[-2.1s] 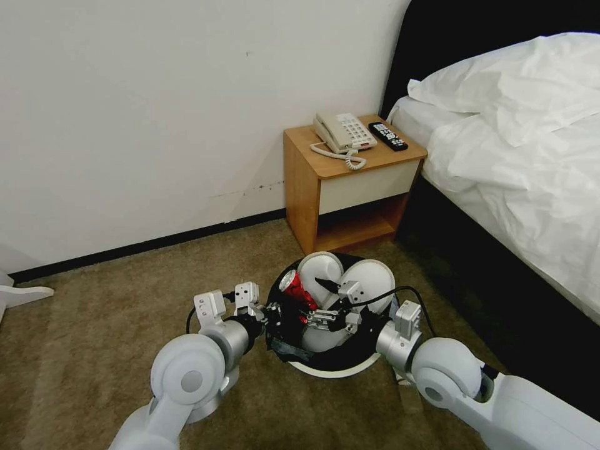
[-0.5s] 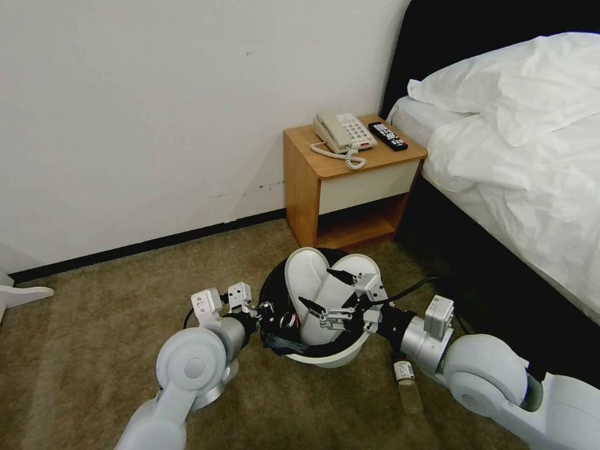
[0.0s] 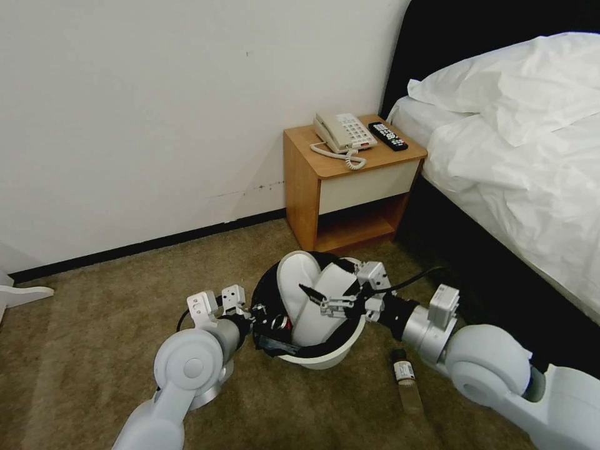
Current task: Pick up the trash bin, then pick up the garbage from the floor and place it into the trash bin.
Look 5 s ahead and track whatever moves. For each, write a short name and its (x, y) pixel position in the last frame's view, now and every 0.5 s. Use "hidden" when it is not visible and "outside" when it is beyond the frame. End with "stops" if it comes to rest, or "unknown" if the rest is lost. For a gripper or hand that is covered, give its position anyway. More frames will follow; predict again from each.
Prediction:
white trash bin with black liner: (308, 311) (273, 318) (249, 315) (240, 312) (236, 309) (234, 306) (233, 308) (234, 309) stops
red soda can: (284, 327) (247, 330) (222, 327) (214, 323) (211, 320) (209, 317) (207, 320) (208, 320) stops
white slipper: (300, 288) (264, 298) (240, 296) (232, 292) (229, 287) (227, 285) (226, 287) (228, 287) stops
white slipper: (327, 302) (292, 312) (269, 311) (262, 308) (259, 304) (257, 301) (256, 304) (257, 305) stops
robot's left gripper: (261, 308) (223, 316) (197, 316) (191, 314) (189, 307) (187, 306) (185, 307) (187, 308) stops
robot's right gripper: (326, 274) (340, 255) (354, 285) (364, 320) (382, 343) (398, 361) (405, 369) (408, 375) (419, 380) (418, 377) (407, 378)

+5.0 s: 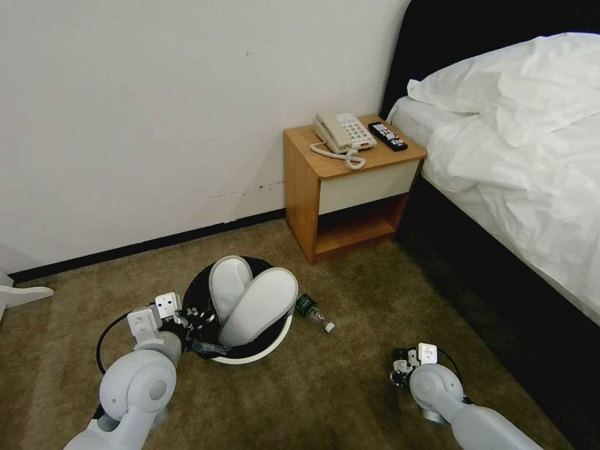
white trash bin with black liner: (237, 310) (243, 314) (257, 323) (275, 337) (296, 341) (320, 333) (332, 328) (326, 326) (324, 325) (324, 326) (319, 323)
red soda can: (212, 322) (218, 325) (229, 335) (247, 348) (269, 351) (292, 340) (303, 336) (297, 335) (294, 332) stops
white slipper: (232, 289) (237, 292) (250, 301) (268, 313) (291, 317) (313, 309) (324, 303) (319, 300) (318, 301) (321, 303) (316, 299)
white slipper: (261, 307) (266, 309) (279, 319) (297, 333) (318, 337) (341, 328) (352, 321) (346, 320) stops
bottle with green cap and white label: (405, 380) (404, 372) (405, 336) (399, 267) (372, 235) (345, 241) (334, 262) (328, 280) (321, 291) (316, 295) (314, 294)
robot's left gripper: (191, 309) (197, 311) (207, 322) (225, 331) (251, 332) (272, 322) (284, 318) (276, 318) (274, 314) (276, 315) (270, 314)
robot's right gripper: (407, 378) (406, 376) (404, 335) (402, 268) (375, 235) (349, 242) (340, 267) (332, 282) (323, 295) (320, 301) (318, 300)

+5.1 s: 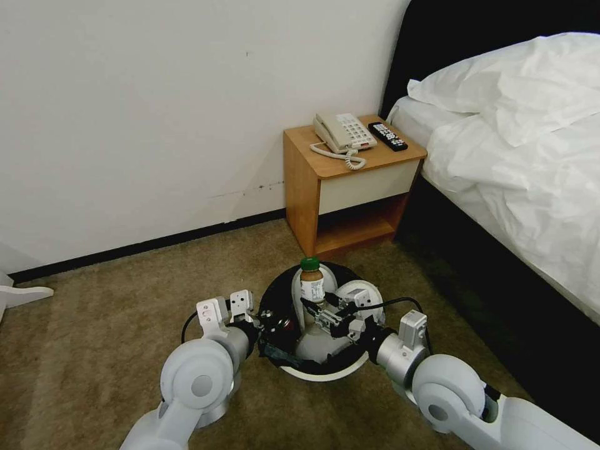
white trash bin with black liner: (318, 322) (314, 321) (306, 319) (282, 322) (246, 323) (218, 325) (208, 325) stops
white slipper: (315, 298) (312, 297) (304, 298) (278, 301) (244, 302) (217, 303) (206, 303) stops
white slipper: (341, 321) (339, 319) (329, 318) (303, 320) (271, 321) (245, 321) (236, 320) stops
bottle with green cap and white label: (313, 293) (294, 311) (279, 317) (254, 321) (220, 324) (191, 327) (181, 328) stops
clear water bottle with white cap: hidden hidden hidden (312, 311) (312, 311) (312, 311) (312, 311) (312, 311) (316, 311) (334, 314) (355, 318)
robot's left gripper: (268, 313) (266, 312) (264, 312) (232, 314) (195, 321) (160, 320) (151, 322) stops
robot's right gripper: (318, 300) (318, 303) (318, 298) (329, 275) (337, 259) (359, 246) (368, 243) (366, 247) (365, 250) stops

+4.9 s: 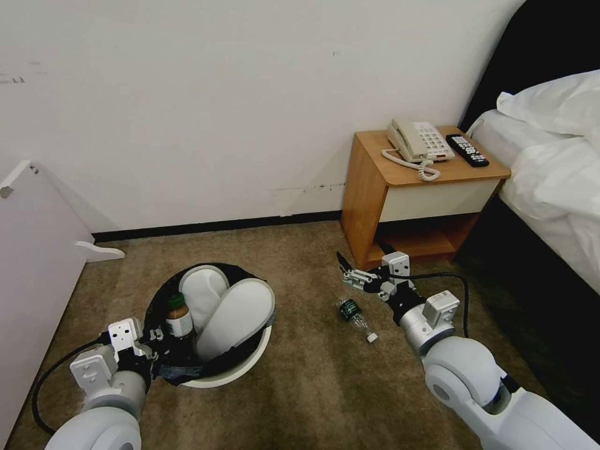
white trash bin with black liner: (208, 325) (207, 324) (206, 322) (207, 321) (207, 321) (208, 322) (208, 322) (208, 319) (195, 304) (165, 275) (183, 280)
white slipper: (205, 304) (205, 303) (204, 302) (205, 301) (205, 300) (206, 301) (207, 301) (206, 299) (193, 284) (163, 254) (183, 260)
white slipper: (236, 320) (235, 319) (234, 318) (235, 317) (235, 316) (236, 317) (237, 317) (236, 315) (223, 300) (196, 271) (212, 278)
bottle with green cap and white label: (182, 329) (181, 327) (180, 326) (181, 325) (181, 324) (181, 326) (182, 326) (182, 323) (168, 309) (140, 281) (158, 285)
clear water bottle with white cap: (355, 318) (355, 317) (355, 318) (356, 323) (357, 329) (357, 332) (358, 339) (361, 351) stops
robot's left gripper: (155, 326) (153, 324) (154, 320) (155, 320) (154, 321) (155, 322) (155, 323) (156, 321) (141, 304) (108, 277) (125, 275)
robot's right gripper: (363, 253) (361, 255) (360, 257) (361, 257) (361, 258) (362, 257) (361, 258) (360, 259) (360, 271) (366, 303) (381, 321)

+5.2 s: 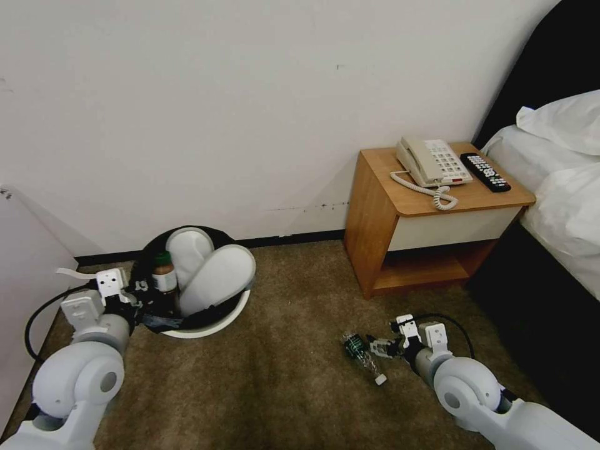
white trash bin with black liner: (190, 282) (215, 296) (223, 304) (222, 305) (220, 305) (215, 305) stops
white slipper: (191, 262) (218, 276) (225, 282) (223, 285) (221, 285) (216, 285) stops
white slipper: (218, 280) (239, 296) (247, 303) (244, 304) (242, 304) (238, 303) stops
bottle with green cap and white label: (166, 286) (189, 295) (197, 301) (197, 303) (199, 304) (202, 315) (204, 328) (205, 328) stops
clear water bottle with white cap: (362, 355) (362, 355) (362, 355) (362, 355) (362, 355) (360, 357) (359, 360) (363, 362) (370, 368) (376, 373) (376, 372)
robot's left gripper: (142, 278) (169, 284) (176, 291) (175, 295) (172, 295) (169, 296) (163, 295) (163, 294) (165, 294) (167, 296) (168, 298)
robot's right gripper: (390, 338) (395, 362) (388, 359) (375, 361) (368, 353) (344, 340) (327, 346) (350, 344) (358, 353) (381, 364) (378, 374)

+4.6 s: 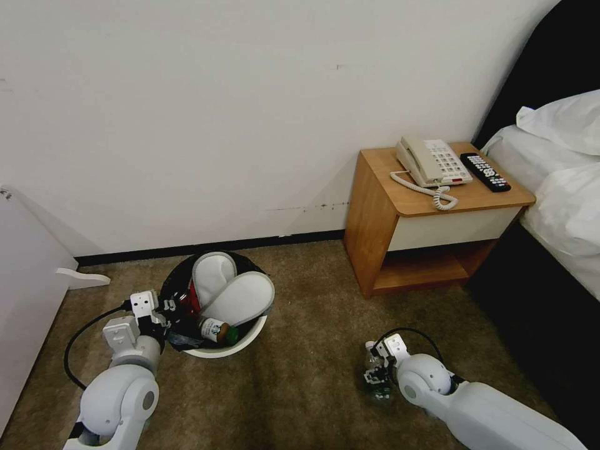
white trash bin with black liner: (214, 306) (215, 307) (215, 308) (213, 307) (224, 315) (232, 325) (252, 332) (270, 330) (289, 314) (298, 304) (301, 300)
red soda can: (190, 300) (191, 302) (192, 303) (188, 302) (200, 310) (209, 324) (228, 334) (246, 335) (265, 321) (274, 310) (277, 305)
white slipper: (215, 285) (216, 287) (216, 288) (214, 287) (225, 294) (234, 305) (252, 310) (270, 307) (289, 293) (299, 283) (303, 278)
white slipper: (236, 303) (237, 304) (238, 305) (234, 305) (246, 313) (256, 324) (275, 331) (294, 328) (314, 313) (324, 303) (329, 298)
bottle with green cap and white label: (208, 328) (209, 330) (209, 332) (206, 331) (217, 339) (225, 352) (245, 359) (263, 357) (281, 343) (290, 332) (294, 329)
clear water bottle with white cap: (377, 374) (376, 372) (375, 370) (372, 368) (366, 358) (386, 315) (385, 263) (360, 238) (330, 244) (317, 256) (310, 266)
robot's left gripper: (167, 296) (168, 298) (167, 299) (165, 298) (177, 304) (187, 314) (205, 322) (224, 321) (240, 301) (262, 292) (267, 285)
robot's right gripper: (383, 365) (377, 374) (378, 372) (371, 369) (366, 360) (385, 318) (386, 252) (358, 232) (327, 241) (314, 266) (299, 273)

